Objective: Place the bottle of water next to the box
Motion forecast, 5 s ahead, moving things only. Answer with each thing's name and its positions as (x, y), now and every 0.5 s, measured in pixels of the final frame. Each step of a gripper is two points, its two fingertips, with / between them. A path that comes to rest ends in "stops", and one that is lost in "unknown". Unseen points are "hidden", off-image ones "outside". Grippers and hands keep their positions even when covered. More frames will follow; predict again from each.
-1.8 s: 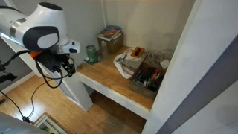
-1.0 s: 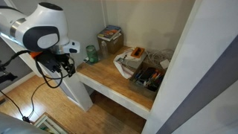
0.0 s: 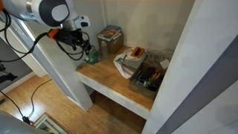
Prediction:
gripper: (88, 54)/(77, 50) (94, 37)/(83, 36) (98, 34)/(87, 34) (98, 34)/(88, 34) (101, 35)/(91, 35) (103, 38)/(93, 38) (104, 40)/(95, 40) (105, 41)/(97, 41) (106, 43)/(99, 42) (105, 43)/(101, 43) (105, 42)/(102, 42)

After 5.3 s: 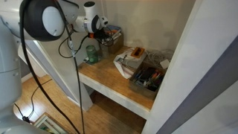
clear plastic water bottle: (105, 49) (105, 55) (106, 65) (107, 66) (113, 69) (122, 73) (126, 74) (127, 73) (128, 70) stops
gripper: (105, 41)/(102, 41) (106, 46)/(103, 45) (107, 56)/(105, 55) (107, 56)/(104, 55) (116, 60)/(114, 58) (125, 64)/(123, 62) (128, 66)/(127, 64) (129, 65)/(128, 63) (129, 64)/(129, 61) (131, 63)/(130, 60) (131, 65)/(129, 61)

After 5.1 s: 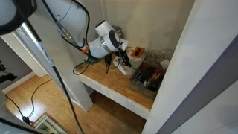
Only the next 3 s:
gripper: (131, 66)/(129, 61) (128, 69)/(125, 62) (124, 70)/(120, 63) (121, 67)/(117, 60) (121, 59)/(115, 53) (120, 54)/(112, 49) (119, 51)/(110, 48)

